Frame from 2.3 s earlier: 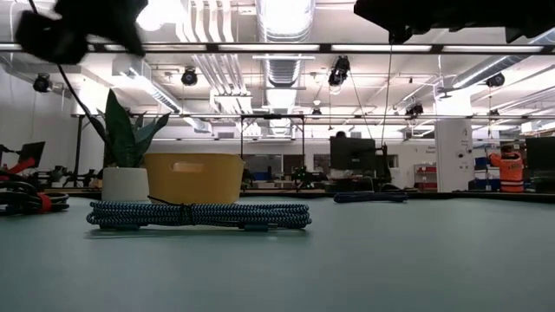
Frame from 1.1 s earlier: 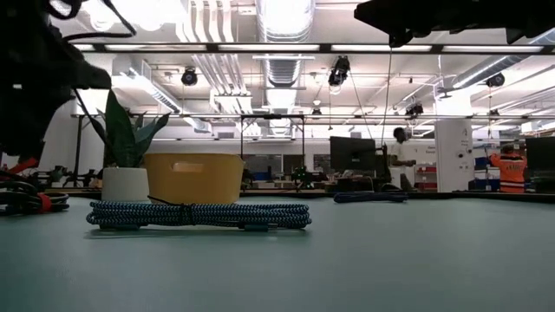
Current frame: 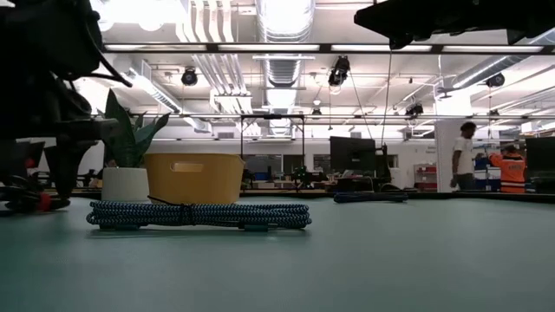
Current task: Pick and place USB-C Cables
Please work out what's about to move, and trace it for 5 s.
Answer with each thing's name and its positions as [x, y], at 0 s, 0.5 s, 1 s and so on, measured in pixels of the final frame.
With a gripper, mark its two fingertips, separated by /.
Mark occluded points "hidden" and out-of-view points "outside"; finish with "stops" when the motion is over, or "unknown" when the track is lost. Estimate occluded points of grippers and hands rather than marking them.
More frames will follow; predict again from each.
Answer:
black coiled cable with red strap: [26, 198] [25, 197] [23, 197] [26, 184] [45, 124] [76, 83] [126, 79] [163, 89] [185, 100] [206, 112] [206, 134]
robot's left gripper: [20, 209]/[61, 205] [15, 217]/[51, 214] [22, 223]/[41, 222] [24, 221]/[34, 220] [34, 148]/[43, 147] [94, 97]/[101, 96] [148, 93]/[153, 91] [183, 102]/[183, 101] [221, 108]/[220, 109] [228, 118]/[226, 119] [223, 141]/[222, 143]
robot's right gripper: [356, 17]/[355, 19] [356, 17]/[355, 19] [356, 17]/[355, 19] [356, 17]/[355, 19] [356, 17]/[355, 19] [356, 17]/[355, 19] [361, 16]/[360, 18] [375, 14]/[373, 17] [375, 18]/[373, 21] stops

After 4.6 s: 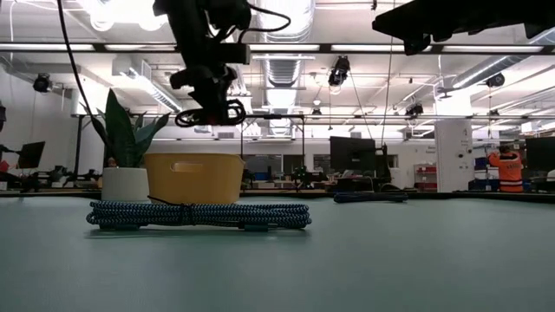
black coiled cable with red strap: [211, 114] [206, 136] [206, 146] [205, 153] [206, 157] [206, 158] [203, 165] [200, 172] [199, 174] hidden hidden
robot's left gripper: [228, 121]/[227, 121] [224, 143]/[223, 145] [226, 148]/[225, 149] [220, 161]/[219, 162] [224, 162]/[223, 163] [225, 162]/[223, 164] [225, 164]/[222, 166] [225, 171]/[223, 173] [221, 178]/[219, 180] stops

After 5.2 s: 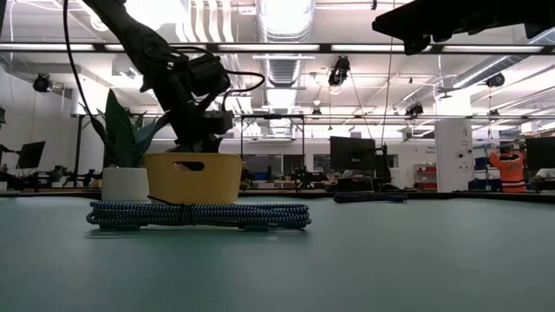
robot's left gripper: [222, 175]/[217, 181] [226, 167]/[222, 173] [227, 118]/[225, 124] [226, 54]/[227, 55] [232, 42]/[232, 38] [235, 39]/[234, 31] [238, 36]/[237, 25] [251, 64]/[251, 52] [241, 125]/[240, 117] [236, 131]/[235, 124] [235, 135]/[232, 124]
robot's right gripper: [376, 23]/[374, 25] [376, 23]/[374, 25] [376, 22]/[374, 24] [376, 21]/[374, 24] [376, 21]/[374, 24] [376, 21]/[374, 24] [376, 21]/[374, 23] [381, 8]/[378, 11] [383, 2]/[380, 5] stops

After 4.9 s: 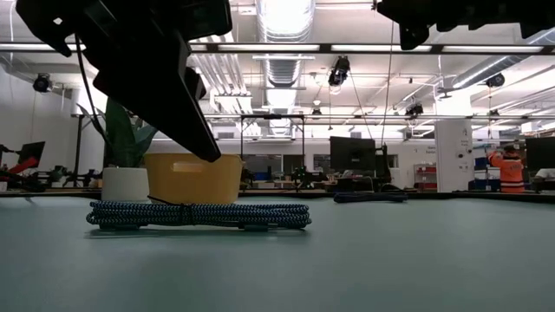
blue braided cable bundle: [199, 215] [199, 215] [199, 215] [199, 215] [199, 215] [200, 215] [202, 203] [214, 146] [228, 93] [218, 104] [206, 124]
robot's left gripper: [235, 134]/[233, 125] [228, 149]/[222, 137] [231, 180]/[225, 178] [232, 196]/[226, 203] [230, 198]/[226, 203] [227, 201]/[224, 204] [222, 205]/[221, 206] [234, 132]/[234, 131] [241, 72]/[241, 71] [223, 107]/[225, 107] [215, 123]/[218, 122]

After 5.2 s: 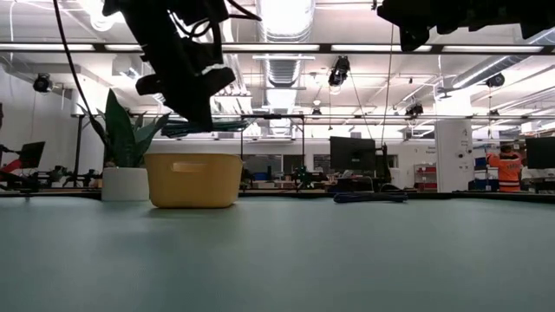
blue braided cable bundle: [204, 128] [199, 130] [192, 140] [194, 140] [194, 141] [196, 146] [200, 153] [198, 162] [198, 162] [199, 167] [198, 176]
robot's left gripper: [210, 127]/[213, 127] [205, 130]/[208, 130] [194, 144]/[197, 144] [199, 144]/[202, 143] [200, 143]/[203, 142] [200, 151]/[203, 150] [206, 155]/[208, 154] [201, 163]/[204, 162] [201, 163]/[204, 163] [203, 167]/[206, 167] [202, 177]/[205, 176]

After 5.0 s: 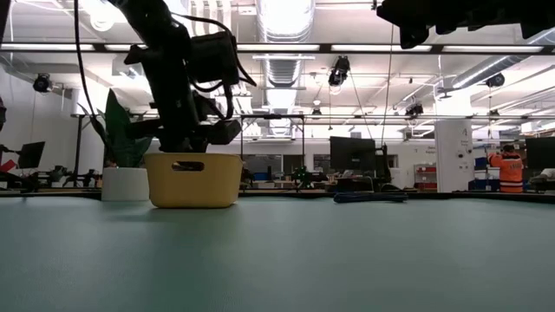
robot's left gripper: [202, 177]/[205, 176] [201, 177]/[204, 177] [200, 179]/[205, 178] [201, 177]/[206, 177] [207, 135]/[211, 133] [206, 84]/[209, 82] [204, 50]/[205, 49] [184, 38]/[185, 37] [172, 40]/[173, 38] stops
robot's right gripper: [382, 8]/[379, 10] [382, 7]/[379, 10] [382, 7]/[379, 10] [382, 7]/[379, 10] [381, 10]/[378, 13] [367, 47]/[365, 49] [362, 114]/[363, 115] [344, 135]/[344, 135] [346, 146]/[346, 146] [356, 168]/[355, 168] [357, 179]/[354, 177]

